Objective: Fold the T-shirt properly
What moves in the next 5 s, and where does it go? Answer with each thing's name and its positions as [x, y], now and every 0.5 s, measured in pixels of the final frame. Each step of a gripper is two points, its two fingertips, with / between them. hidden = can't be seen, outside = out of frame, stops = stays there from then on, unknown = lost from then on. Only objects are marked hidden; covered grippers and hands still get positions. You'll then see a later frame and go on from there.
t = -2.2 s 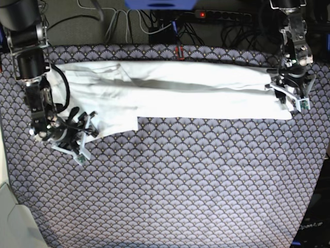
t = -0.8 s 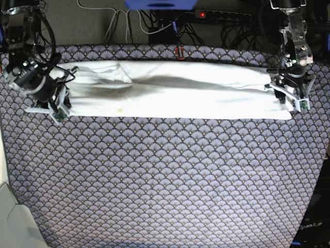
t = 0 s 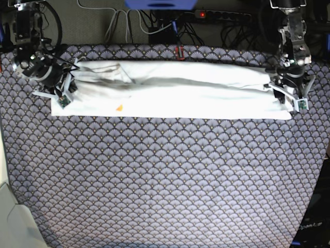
white T-shirt: [168, 90] [168, 90] [164, 90] [160, 89] [157, 90] [147, 90] [140, 90] [139, 91] stops
robot's left gripper: [287, 96]/[272, 98] [283, 97]/[273, 98] [283, 95]/[275, 97] [276, 96]/[275, 96] [251, 104]/[249, 104] [220, 113]/[218, 112] [170, 113]/[168, 113] [153, 107]/[151, 106] [151, 105]/[134, 97] [188, 107]/[174, 101] [207, 96]/[186, 89]
robot's right gripper: [76, 89]/[74, 89] [76, 88]/[74, 89] [75, 88]/[74, 89] [75, 88]/[74, 89] [75, 89]/[74, 90] [75, 89]/[74, 90] [75, 89]/[74, 90] [75, 89]/[74, 89] [75, 89]/[74, 89] [74, 88]/[73, 89] [78, 86]/[65, 97]

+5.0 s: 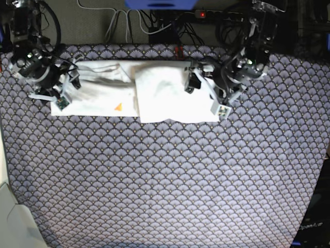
white T-shirt: [137, 91] [137, 91] [137, 91] [137, 91] [140, 91] [143, 91] [150, 92] [165, 93] [173, 93] [179, 93] [180, 93]
robot's left gripper: [207, 96]/[186, 89] [209, 98]/[187, 92] [209, 98]/[188, 92] [209, 98]/[188, 91] [209, 98]/[188, 91] [209, 104]/[186, 96] [253, 100]/[231, 98] [266, 91]/[245, 91] [267, 92]/[245, 92] [281, 90]/[260, 91] [280, 90]/[259, 91]
robot's right gripper: [78, 86]/[65, 97] [67, 94]/[53, 103] [66, 89]/[53, 95] [68, 90]/[54, 95] [69, 89]/[67, 90] [70, 92]/[69, 93] [100, 93]/[98, 94] [136, 110]/[134, 112] [178, 104]/[177, 106] [199, 101]/[198, 103] [203, 100]/[202, 102]

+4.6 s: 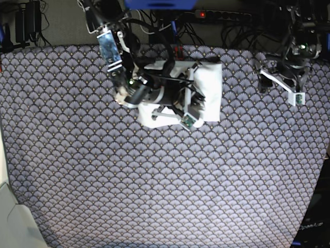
robot's left gripper: [280, 90]/[259, 91] [280, 90]/[259, 91] [280, 90]/[258, 91] [280, 90]/[259, 91] [280, 89]/[259, 90] [280, 86]/[259, 87] [282, 91]/[260, 91] [268, 91]/[261, 91] [264, 96]/[247, 98] [262, 104]/[247, 107] [236, 106]/[221, 109]
robot's right gripper: [201, 97]/[200, 99] [203, 98]/[201, 100] [220, 87]/[213, 96] [205, 104]/[199, 114] [194, 89]/[194, 89] [208, 85]/[207, 85] [219, 90]/[219, 90] [185, 100]/[185, 101] [154, 97]/[154, 97] [158, 97]/[157, 98] [158, 98]/[158, 98]

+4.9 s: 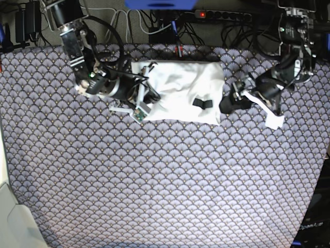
white T-shirt: [179, 92] [179, 92] [178, 92] [178, 93] [177, 93] [181, 101] [170, 106] [154, 109] [145, 110] [140, 108] [141, 114]
robot's left gripper: [236, 108]/[221, 110] [227, 99]/[212, 101] [219, 96]/[204, 98] [209, 97]/[193, 99] [204, 98]/[201, 99] [207, 114]/[203, 114] [175, 116]/[171, 114] [155, 135]/[154, 131] [141, 130]/[141, 126] [138, 131]/[138, 127] [135, 154]/[133, 127]
robot's right gripper: [158, 98]/[158, 98] [158, 98]/[158, 98] [158, 98]/[158, 98] [158, 98]/[158, 98] [158, 98]/[158, 99] [152, 106]/[151, 106] [92, 117]/[91, 117] [53, 114]/[53, 115] [50, 103]/[50, 103] stops

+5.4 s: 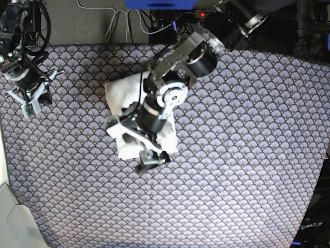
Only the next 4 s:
robot's left gripper: [139, 171]/[129, 142] [160, 149]/[149, 122] [175, 165]/[156, 140] [196, 172]/[173, 150] [254, 154]/[220, 146] [269, 84]/[238, 77] [243, 41]/[243, 41] [219, 11]/[219, 11] [228, 15]/[228, 15]
robot's right gripper: [51, 102]/[51, 102] [52, 102]/[51, 103] [53, 101]/[52, 101] [53, 97]/[53, 97] [57, 85]/[56, 85] [53, 69]/[52, 69] [42, 31]/[41, 31] outside [81, 13]/[80, 13]

